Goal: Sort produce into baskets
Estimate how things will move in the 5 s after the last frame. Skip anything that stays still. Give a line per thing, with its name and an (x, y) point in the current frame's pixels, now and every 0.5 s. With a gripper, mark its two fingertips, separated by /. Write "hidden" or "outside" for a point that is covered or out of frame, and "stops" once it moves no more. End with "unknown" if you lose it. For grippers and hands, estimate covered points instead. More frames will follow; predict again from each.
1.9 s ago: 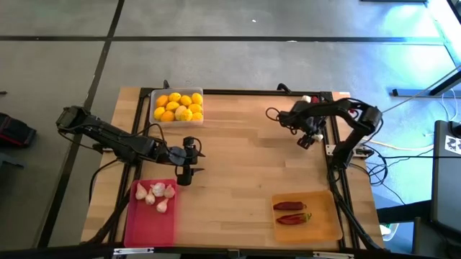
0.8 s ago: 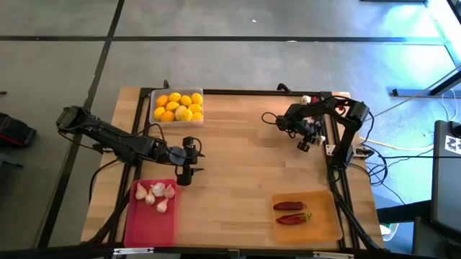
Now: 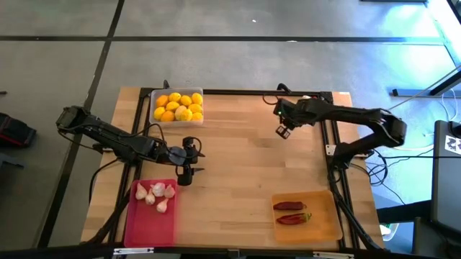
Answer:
small garlic bulb: hidden hidden (238, 124) (228, 136) (226, 138) (225, 140) (225, 139) (225, 139) (225, 139) (222, 146) (208, 158)
robot's left gripper: (205, 158)/(204, 169) (209, 149)/(209, 161) (217, 138)/(219, 149) (224, 140)/(223, 150) (224, 136)/(224, 145) (224, 138)/(224, 148) (227, 139)/(226, 148) (228, 141)/(227, 146) (227, 143)/(227, 144) (226, 149)/(226, 149) (208, 160)/(208, 161)
robot's right gripper: (289, 123)/(291, 121) (259, 116)/(261, 113) (241, 122)/(242, 118) (227, 139)/(227, 135) (225, 144)/(225, 140) (225, 143)/(225, 139) (225, 143)/(225, 139) (225, 143)/(225, 139) (224, 146)/(225, 141) (234, 155)/(235, 145) (250, 155)/(250, 146)

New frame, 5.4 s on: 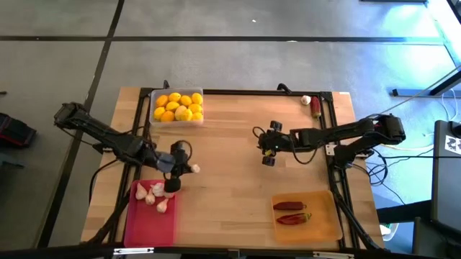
small garlic bulb: (194, 169) hidden hidden hidden hidden hidden hidden (148, 189) stops
robot's left gripper: (194, 170)/(194, 171) (169, 189)/(169, 189) (143, 192)/(144, 193) (140, 189)/(143, 193) (154, 181)/(157, 187) (177, 167)/(177, 175) (192, 154)/(193, 161) (200, 143)/(201, 150) (202, 141)/(204, 148) stops
robot's right gripper: (257, 147)/(259, 139) (260, 143)/(262, 136) (257, 143)/(259, 135) (257, 143)/(259, 136) (257, 144)/(259, 136) (255, 140)/(258, 133) (266, 124)/(275, 113) (294, 108)/(305, 101) (299, 103)/(311, 98) (297, 105)/(309, 99) (294, 106)/(304, 101)

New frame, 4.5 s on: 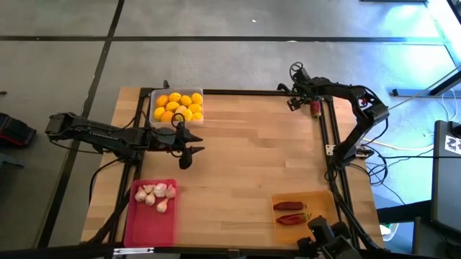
white garlic bulb: hidden hidden hidden hidden hidden (237, 145) (233, 151) (230, 155) (228, 153) (229, 153) (225, 150)
robot's left gripper: (203, 141)/(204, 148) (203, 141)/(205, 148) (203, 141)/(205, 148) (203, 140)/(205, 147) (204, 135)/(206, 142) (213, 128)/(215, 136) (224, 140)/(225, 148) (227, 141)/(227, 149) (227, 147)/(226, 155) (227, 150)/(226, 152) (226, 148)/(226, 150)
robot's right gripper: (297, 105)/(309, 99) (294, 106)/(304, 101) (297, 106)/(302, 103) (280, 107)/(283, 104) (250, 127)/(251, 122) (239, 146)/(238, 140) (235, 156)/(234, 150) (232, 158)/(230, 153) (230, 156)/(230, 150) (230, 156)/(230, 150) (238, 152)/(238, 140)

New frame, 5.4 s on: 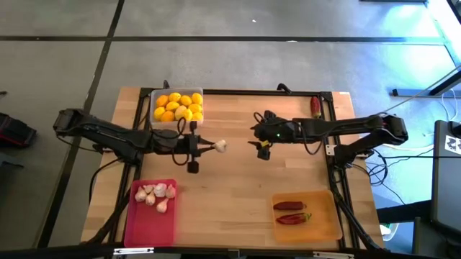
white garlic bulb: (220, 146) (207, 165) (197, 188) hidden hidden hidden (163, 213) stops
robot's left gripper: (218, 145)/(218, 147) (204, 164)/(204, 165) (194, 185)/(194, 186) (165, 202)/(165, 204) (155, 199)/(156, 201) (159, 189)/(163, 197) (184, 150)/(188, 159) (199, 140)/(203, 150) (200, 134)/(203, 143) stops
robot's right gripper: (248, 142)/(251, 129) (248, 143)/(250, 131) (249, 145)/(251, 133) (250, 145)/(251, 133) (251, 145)/(252, 134) (251, 145)/(253, 133) (266, 135)/(271, 125) (289, 115)/(297, 107) (304, 108)/(313, 102) (307, 109)/(317, 105) (312, 115)/(319, 110)

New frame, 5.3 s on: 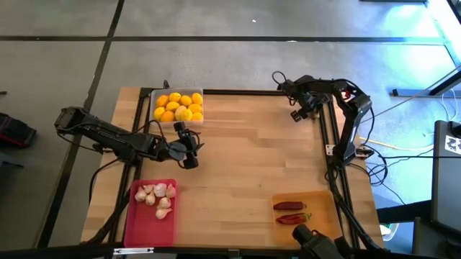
red chili pepper: (316, 107) hidden hidden hidden hidden (306, 201) stops
robot's left gripper: (201, 134)/(204, 144) (201, 134)/(204, 143) (201, 134)/(204, 144) (201, 134)/(204, 143) (205, 148)/(206, 158) (207, 158)/(207, 168) (208, 158)/(208, 168) (207, 156)/(207, 166) (198, 150)/(197, 159) (187, 144)/(187, 147) (183, 144)/(183, 146)
robot's right gripper: (310, 118)/(317, 113) (297, 126)/(304, 122) (285, 128)/(290, 123) (278, 137)/(281, 133) (289, 172)/(290, 166) (313, 206)/(313, 200) (319, 210)/(319, 202) (314, 212)/(317, 200) (287, 184)/(288, 178) (256, 164)/(256, 164) (251, 162)/(251, 162)

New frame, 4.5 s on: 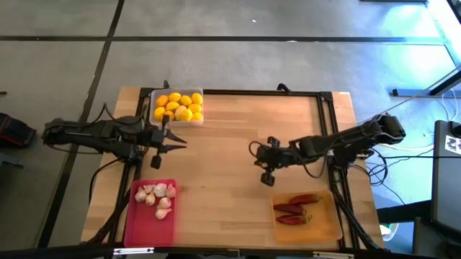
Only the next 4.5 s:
robot's left gripper: (187, 144)/(187, 147) (183, 144)/(183, 146) (180, 134)/(180, 134) (178, 122)/(178, 122) (185, 134)/(185, 134) (183, 140)/(183, 140) stops
robot's right gripper: (256, 164)/(256, 164) (251, 162)/(251, 162) (266, 148)/(266, 148) (277, 149)/(277, 149) (280, 148)/(280, 148) (282, 149)/(282, 149) (288, 147)/(288, 147) stops

